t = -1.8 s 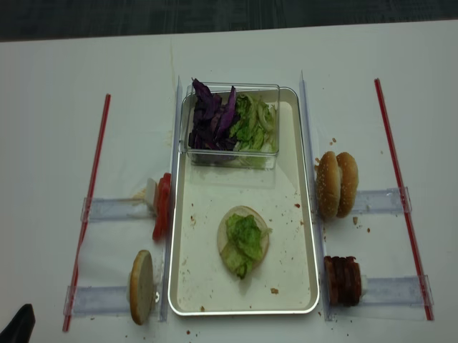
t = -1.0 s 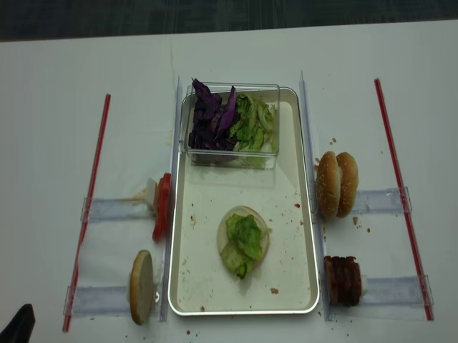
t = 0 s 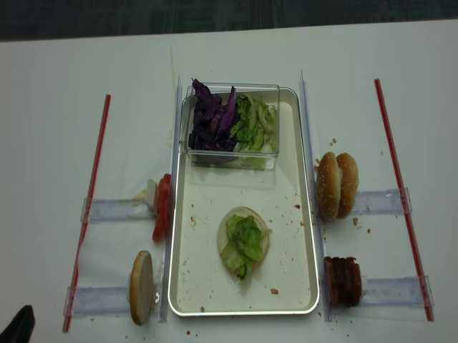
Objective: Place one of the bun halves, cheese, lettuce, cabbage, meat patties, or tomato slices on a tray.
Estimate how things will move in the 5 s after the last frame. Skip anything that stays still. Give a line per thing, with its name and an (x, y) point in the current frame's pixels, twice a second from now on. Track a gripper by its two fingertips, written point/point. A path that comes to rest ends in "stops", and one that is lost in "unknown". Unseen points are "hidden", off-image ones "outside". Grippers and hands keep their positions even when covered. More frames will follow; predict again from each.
black robot gripper: (0, 304)/(29, 306) (3, 338)/(50, 335) (11, 328)/(61, 320) (22, 301)/(72, 291) (45, 206)/(97, 209) (62, 181)/(111, 184) (96, 176)/(143, 181) (142, 184)/(187, 195) (149, 192)/(191, 201) (156, 201)/(188, 208) (158, 202)/(185, 208)

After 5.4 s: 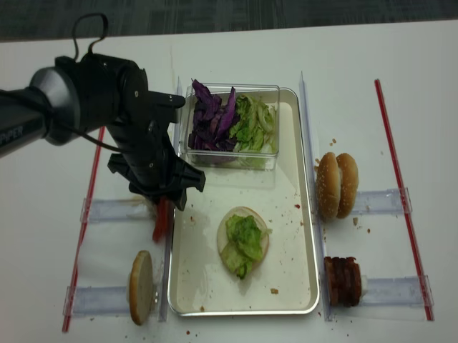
red tomato slice: (164, 205) (164, 205) (164, 205) (163, 205) (162, 205) (162, 197) (181, 198) (220, 205) (249, 204) (245, 232) (241, 233)
black robot gripper: (158, 204)/(182, 210) (160, 204)/(176, 209) (161, 204)/(172, 207) (162, 204)/(168, 206) (162, 204)/(167, 206) (160, 195)/(166, 196) (177, 193)/(183, 194) (215, 199)/(221, 201) (243, 202)/(249, 204) (239, 227)/(245, 229) (232, 228)/(241, 231)

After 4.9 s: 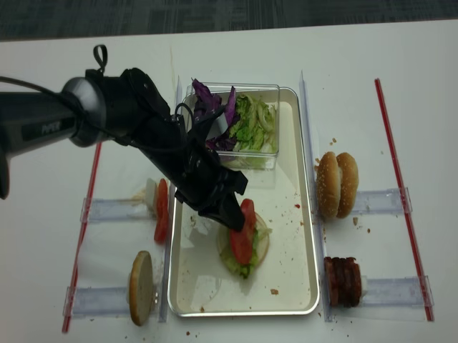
black robot gripper: (235, 228)/(240, 230) (224, 229)/(244, 232) (218, 227)/(250, 229) (221, 199)/(254, 203) (218, 178)/(253, 185) (184, 177)/(202, 182) (162, 177)/(173, 181) (68, 155)/(113, 156) (34, 171)/(82, 166) (8, 262)/(56, 253) (0, 329)/(42, 325)

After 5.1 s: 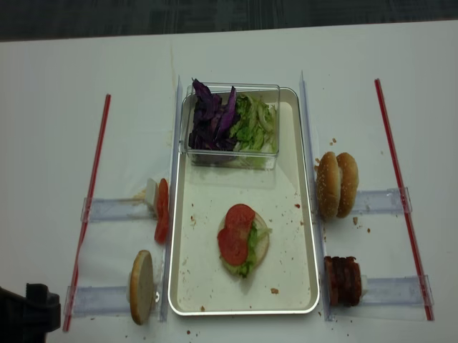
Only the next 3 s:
black robot gripper: (0, 342)/(40, 342) (0, 296)/(39, 295) (0, 302)/(23, 303) stops

